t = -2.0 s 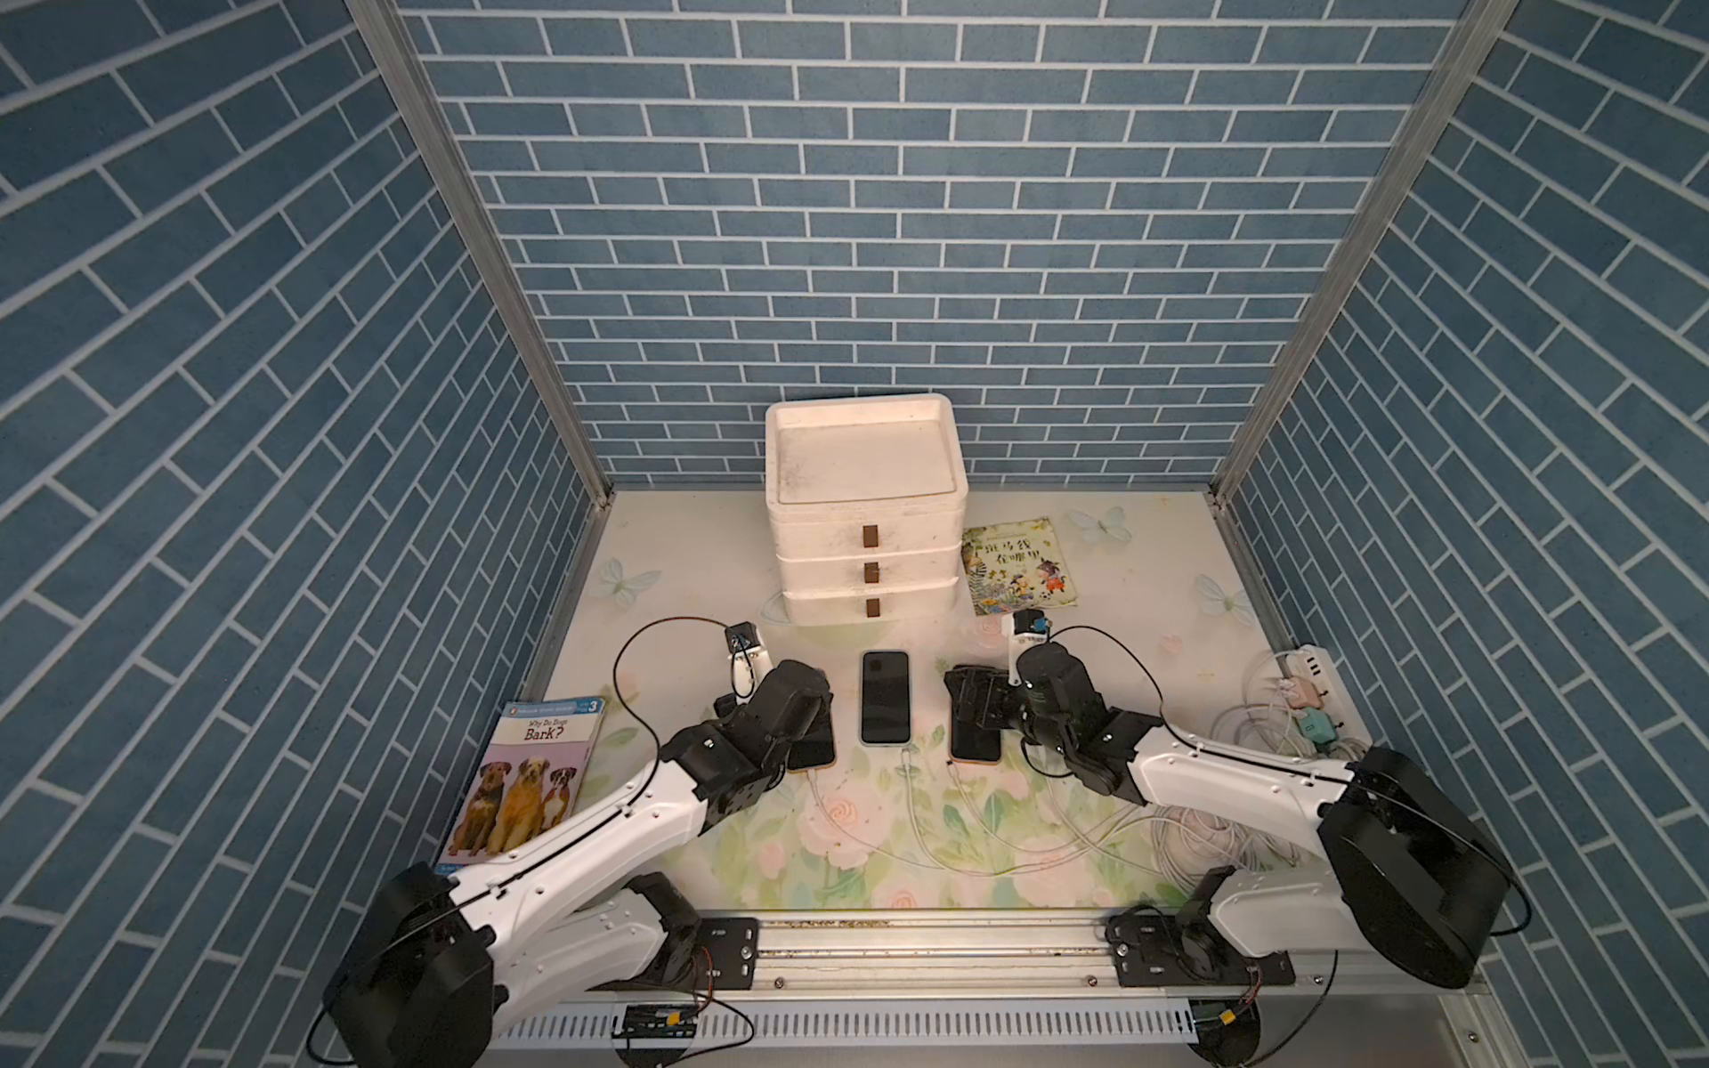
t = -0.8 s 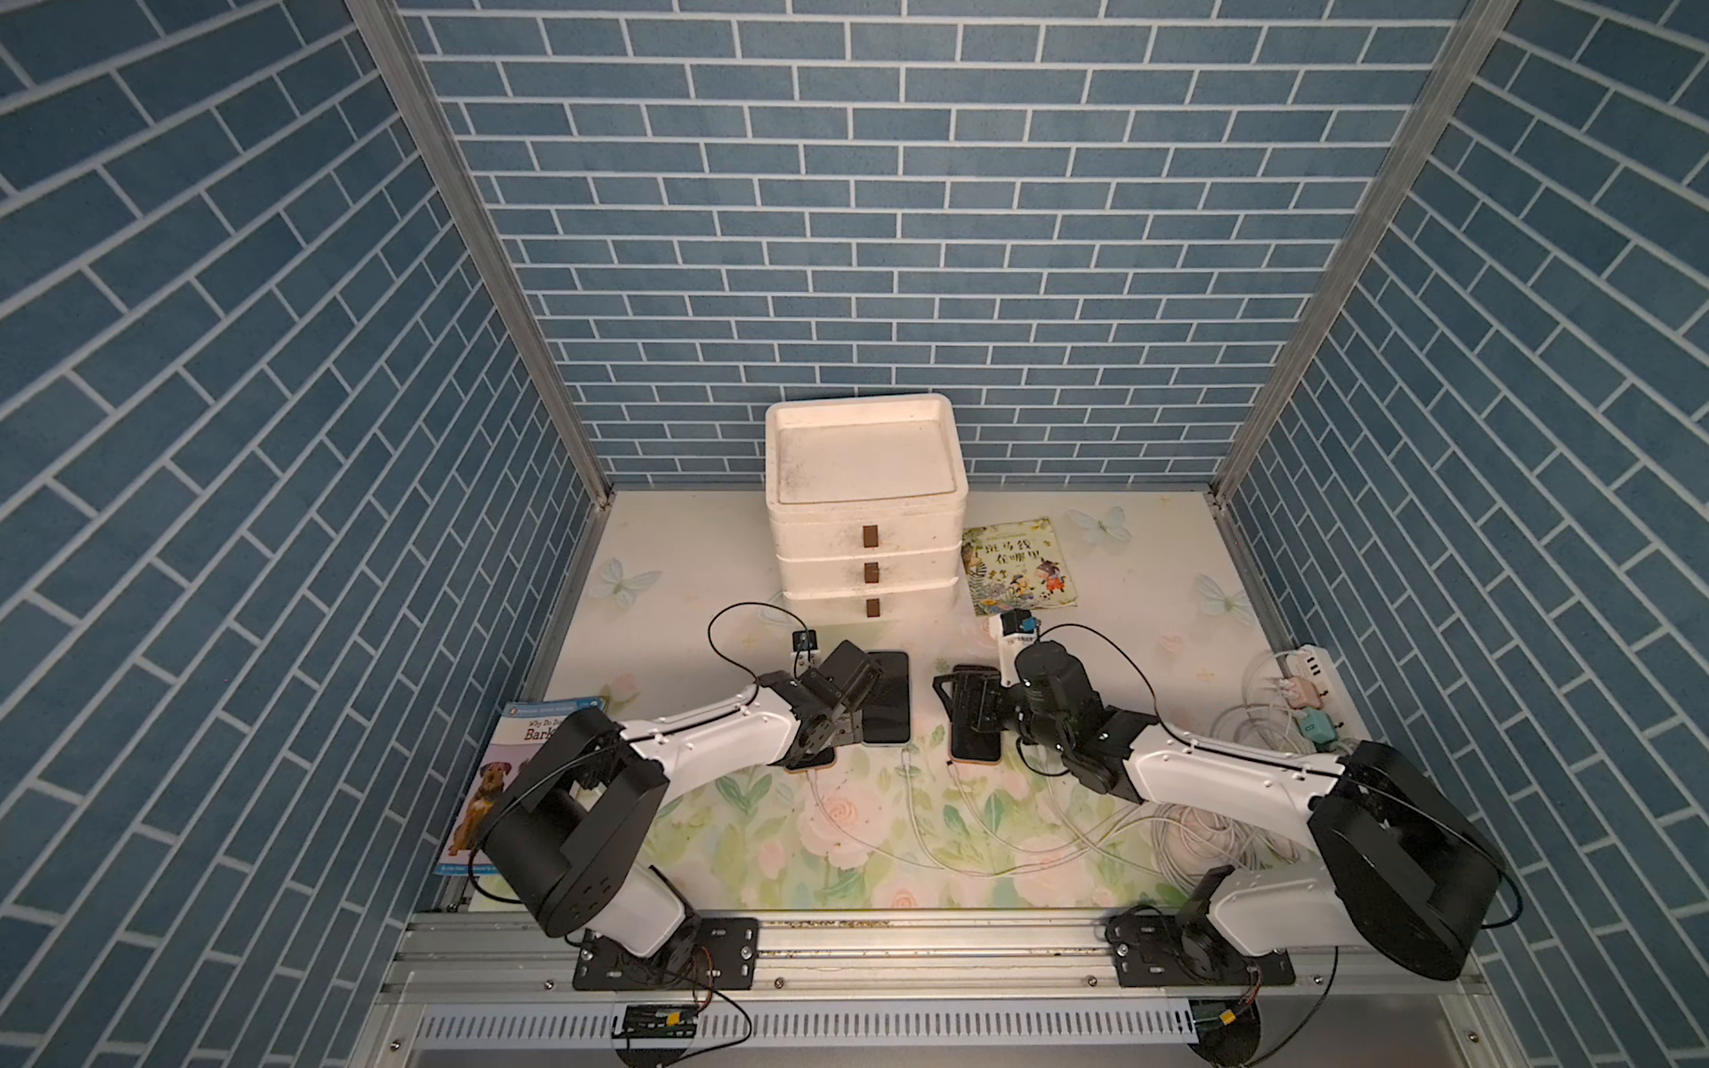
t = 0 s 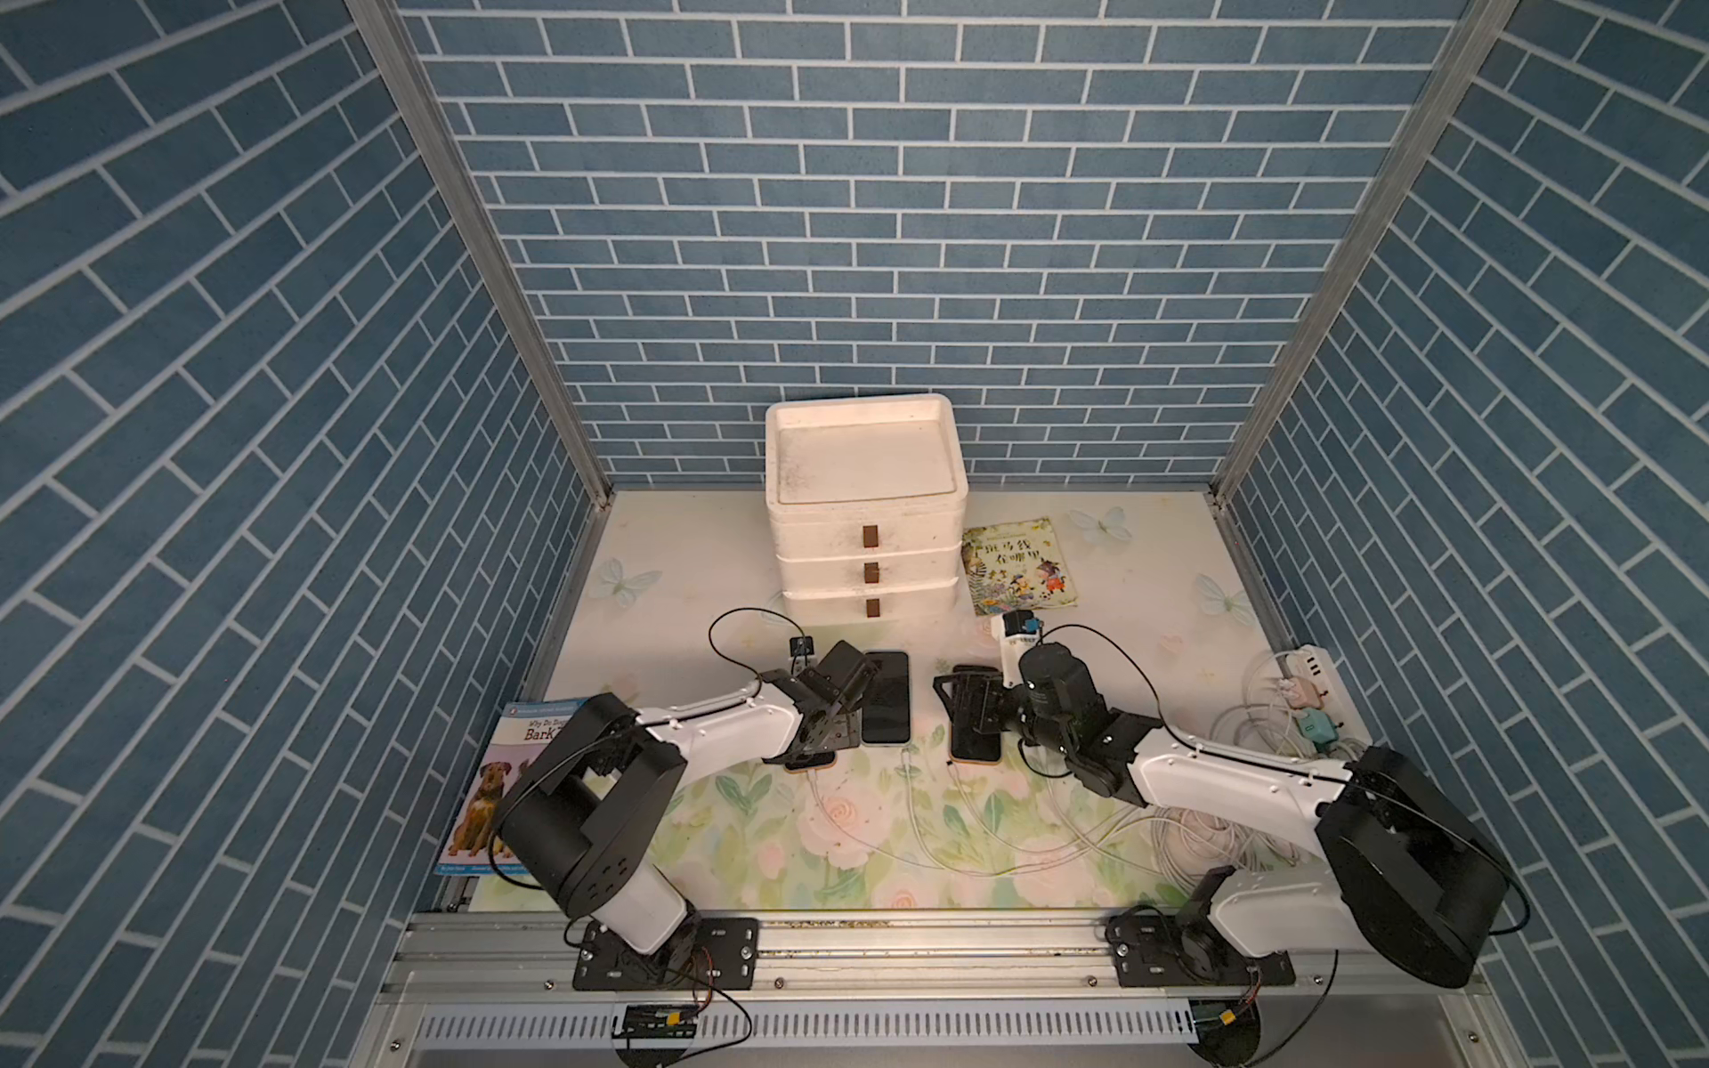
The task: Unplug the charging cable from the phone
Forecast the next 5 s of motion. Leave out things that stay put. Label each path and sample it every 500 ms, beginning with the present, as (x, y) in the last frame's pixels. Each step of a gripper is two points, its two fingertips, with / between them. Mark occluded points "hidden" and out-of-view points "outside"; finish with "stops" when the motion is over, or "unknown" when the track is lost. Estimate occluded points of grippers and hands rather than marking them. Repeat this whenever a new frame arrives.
black phone with pink case: (812, 718) (815, 718) (814, 718) (811, 714) (808, 689) stops
robot's left gripper: (779, 733)/(838, 726) (784, 731)/(839, 724) (786, 730)/(838, 723) (778, 734)/(831, 725) (771, 707)/(824, 691) stops
robot's right gripper: (936, 681)/(981, 681) (938, 695)/(983, 693) (925, 709)/(970, 704) (882, 758)/(930, 733) (859, 792)/(891, 766) (832, 800)/(853, 779) (826, 805)/(843, 788) (824, 804)/(840, 788) (821, 794)/(833, 782) stops

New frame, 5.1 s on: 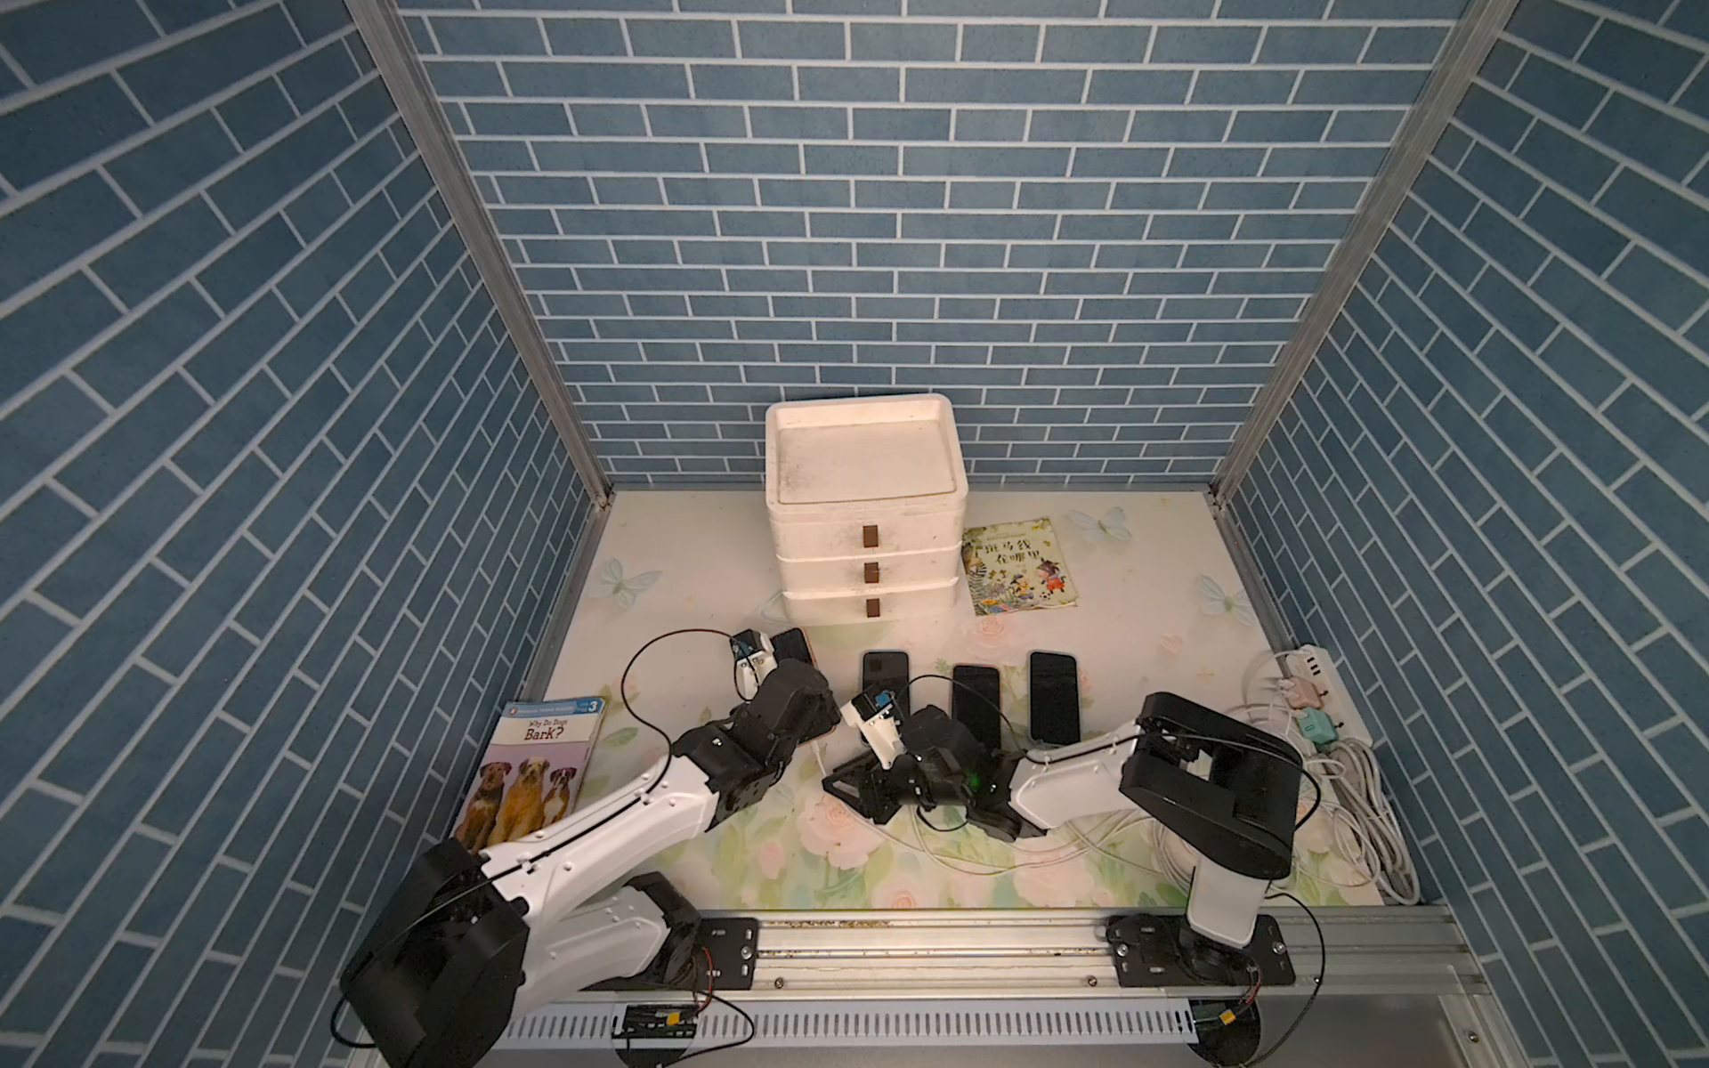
robot's left gripper: (775, 704)/(825, 683) (775, 704)/(825, 682) (775, 702)/(825, 681) (773, 691)/(824, 669) (773, 677)/(824, 655) (769, 685)/(821, 666) (780, 699)/(833, 689) (781, 718)/(833, 716) (787, 718)/(839, 716) (781, 714)/(847, 709) (739, 596)/(814, 575)
robot's right gripper: (823, 785)/(834, 775) (825, 784)/(832, 778) (827, 782)/(829, 780) (833, 788)/(835, 786) (833, 801)/(841, 793) (826, 822)/(840, 805) (830, 835)/(850, 809) (930, 700)/(967, 684) (968, 685)/(1009, 678) (975, 679)/(1022, 673) (1052, 632)/(1113, 647)

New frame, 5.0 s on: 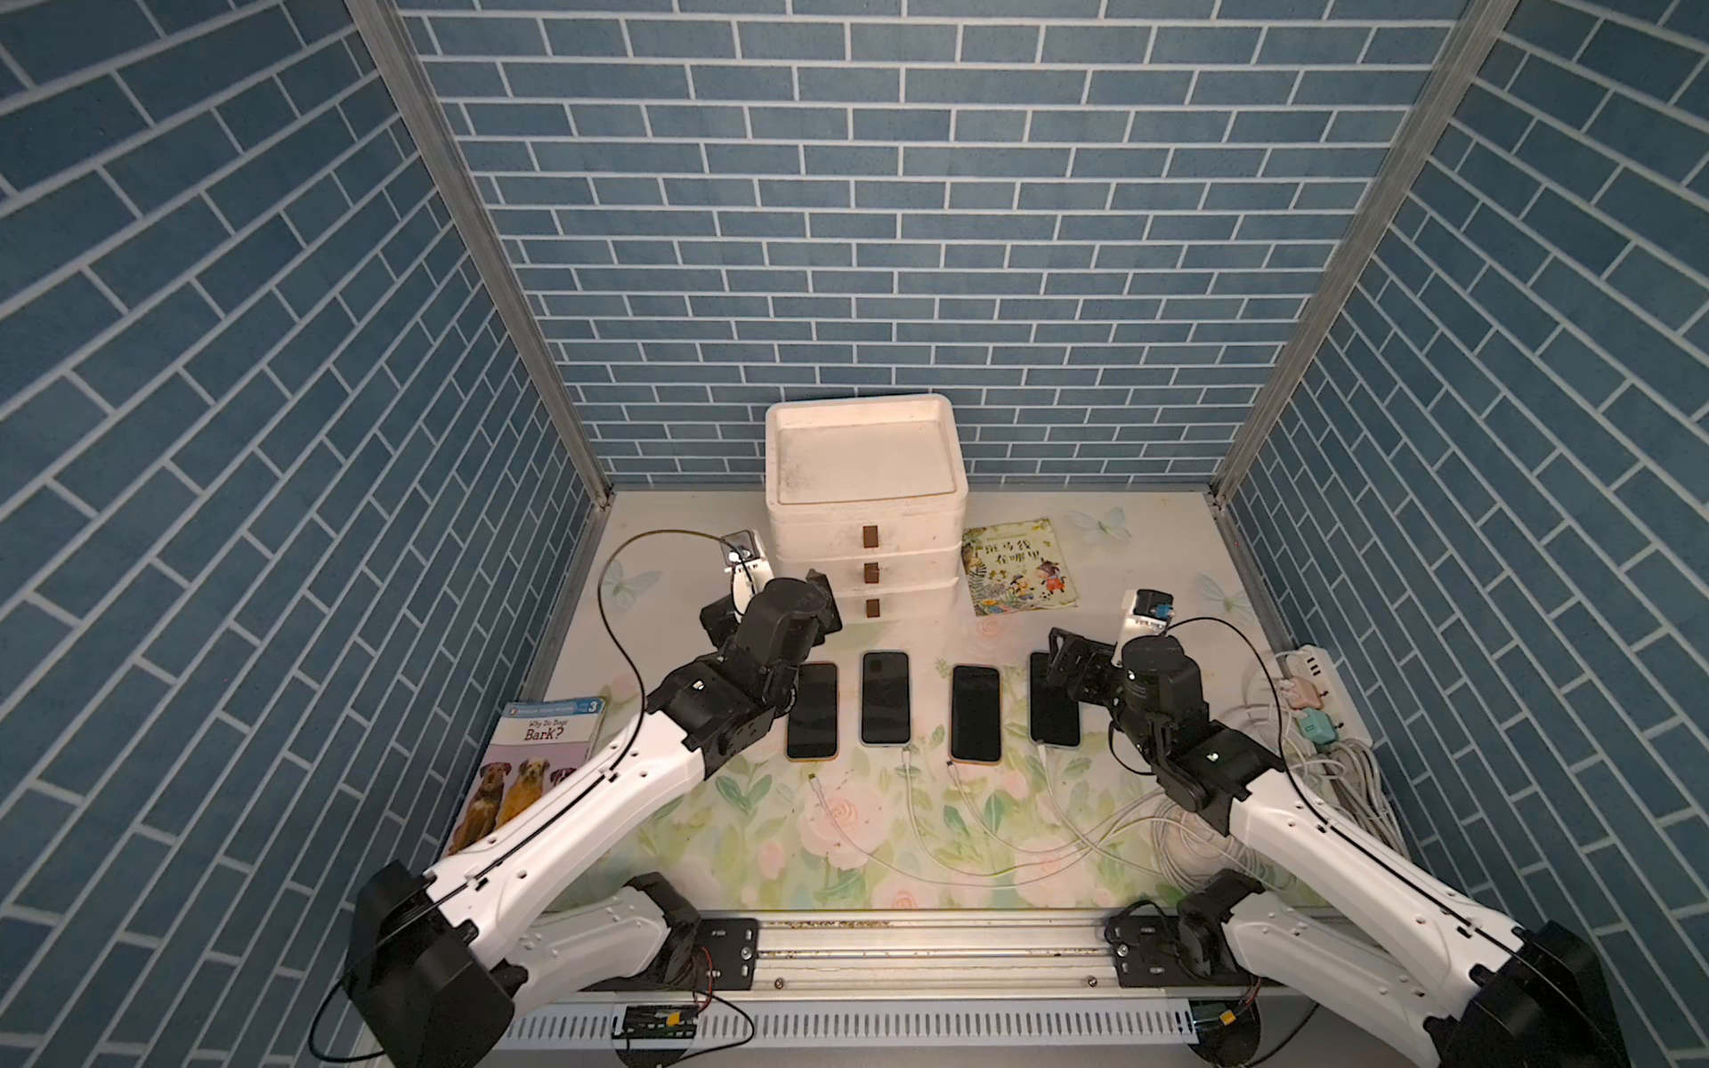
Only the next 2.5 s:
robot's left gripper: (739, 596)/(814, 576) (652, 602)/(723, 579) (623, 654)/(691, 630) (630, 642)/(699, 623) stops
robot's right gripper: (1052, 632)/(1113, 647) (1182, 642)/(1247, 677) (1182, 650)/(1250, 680) (1143, 629)/(1213, 641) stops

